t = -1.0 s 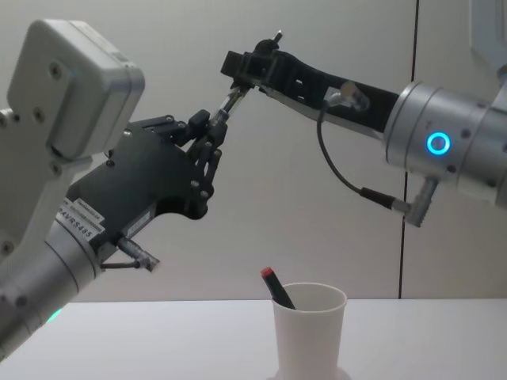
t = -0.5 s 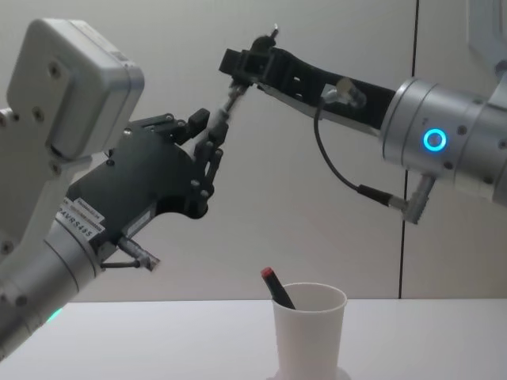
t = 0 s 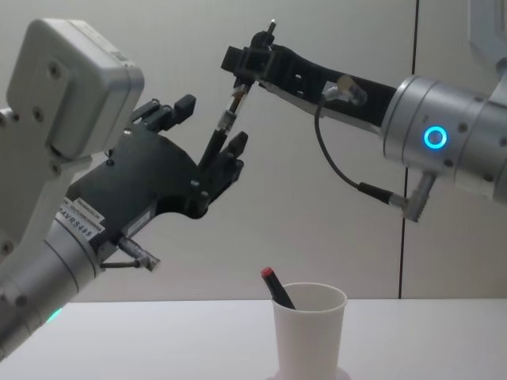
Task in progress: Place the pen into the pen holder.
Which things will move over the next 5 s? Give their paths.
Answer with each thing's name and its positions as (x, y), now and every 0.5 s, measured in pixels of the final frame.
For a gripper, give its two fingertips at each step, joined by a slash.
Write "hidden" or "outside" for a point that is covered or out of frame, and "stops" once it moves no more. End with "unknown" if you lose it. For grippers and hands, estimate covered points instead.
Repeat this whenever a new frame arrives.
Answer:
black ballpoint pen: (234, 98) (242, 104) (271, 109) (291, 122) (307, 136) (310, 162) (314, 190) (313, 243) (312, 296) (311, 348) (311, 348)
left gripper: (192, 98)/(244, 134) (178, 90)/(256, 145) stops
right gripper: (226, 58)/(237, 69) (235, 58)/(246, 70) (264, 66)/(276, 76) (282, 84)/(295, 91) (298, 105)/(311, 108) (297, 133)/(312, 134) (299, 162)/(314, 162) (289, 171)/(322, 165) (278, 179)/(329, 169) (267, 188)/(337, 172) (267, 185)/(337, 169)

